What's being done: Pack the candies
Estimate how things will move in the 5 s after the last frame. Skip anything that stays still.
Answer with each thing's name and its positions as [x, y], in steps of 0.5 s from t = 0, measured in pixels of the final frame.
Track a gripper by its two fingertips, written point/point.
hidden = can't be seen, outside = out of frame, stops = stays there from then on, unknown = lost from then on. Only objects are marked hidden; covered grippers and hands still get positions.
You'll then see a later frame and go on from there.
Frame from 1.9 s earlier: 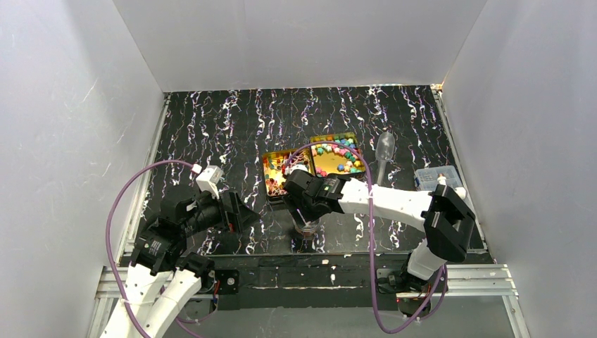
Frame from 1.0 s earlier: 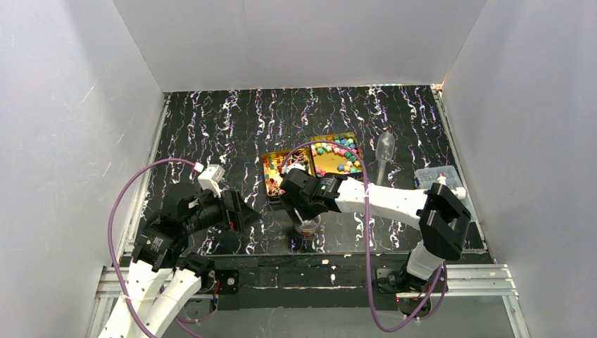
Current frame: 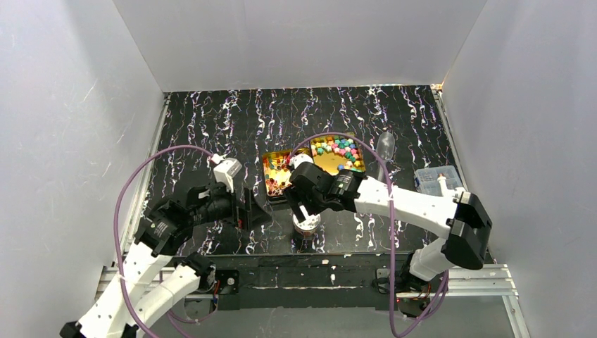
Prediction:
robot's left gripper: [253, 206]/[271, 217] [273, 218]/[294, 237] [292, 229]/[313, 251] [291, 231]/[310, 252] [286, 226]/[305, 245] [298, 219]/[314, 239] [306, 218]/[320, 238] stops
robot's right gripper: [297, 213]/[320, 200] [316, 195]/[342, 184] [329, 195]/[355, 184] [330, 201]/[356, 190] [328, 203]/[352, 192] [328, 209]/[352, 197] [328, 215]/[352, 204] [324, 212]/[337, 207] [322, 207]/[330, 204] [319, 211]/[325, 209] [318, 212]/[322, 210]

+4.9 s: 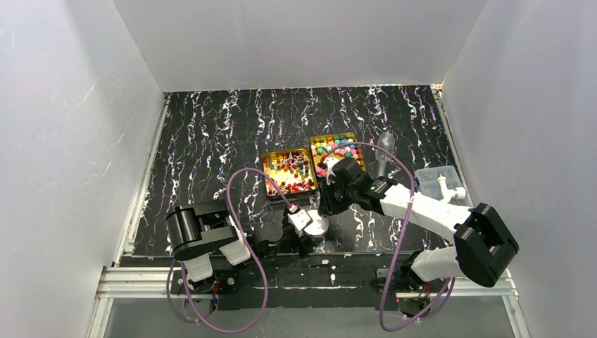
robot's right gripper: [318, 211]/[323, 209] [320, 213]/[323, 212] [326, 227]/[329, 226] [328, 227]/[335, 225] [321, 212]/[328, 209] [315, 208]/[321, 206] [314, 211]/[318, 209] [322, 217]/[324, 215] [328, 243]/[330, 242] [323, 224]/[328, 222] [318, 209]/[325, 206]

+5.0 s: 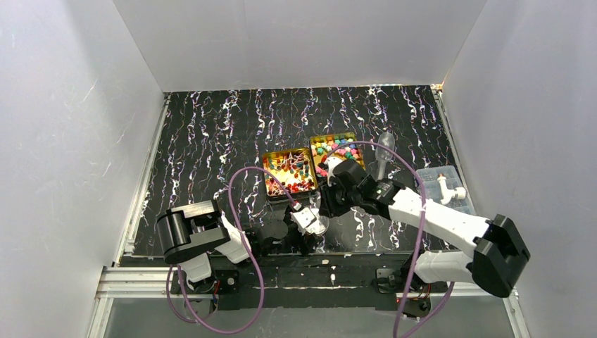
robot's left gripper: [308, 218]/[320, 237] [308, 219]/[320, 238] [308, 219]/[320, 238] [311, 221]/[322, 241] [313, 221]/[324, 240] [309, 216]/[322, 234] [304, 215]/[319, 237] [296, 219]/[310, 242] [291, 213]/[307, 235] [288, 190]/[309, 212] [251, 158]/[277, 170]
robot's right gripper: [319, 212]/[325, 209] [314, 209]/[320, 206] [314, 209]/[318, 207] [322, 215]/[324, 213] [330, 226]/[333, 225] [331, 242]/[334, 241] [331, 230]/[338, 227] [327, 225]/[342, 218] [323, 211]/[347, 199] [321, 186]/[347, 174] [357, 139]/[384, 137]

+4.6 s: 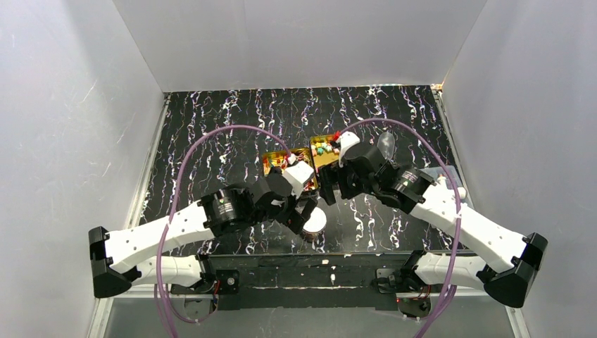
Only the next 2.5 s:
robot's left gripper: [289, 193]/[310, 215] [258, 162]/[284, 176] [228, 164]/[254, 174] [215, 185]/[242, 197] [217, 198]/[242, 211] [220, 200]/[243, 215]
robot's right gripper: [321, 191]/[346, 180] [349, 143]/[377, 139] [364, 156]/[390, 153] [370, 179]/[396, 173] [376, 189]/[401, 179] [376, 192]/[402, 181]

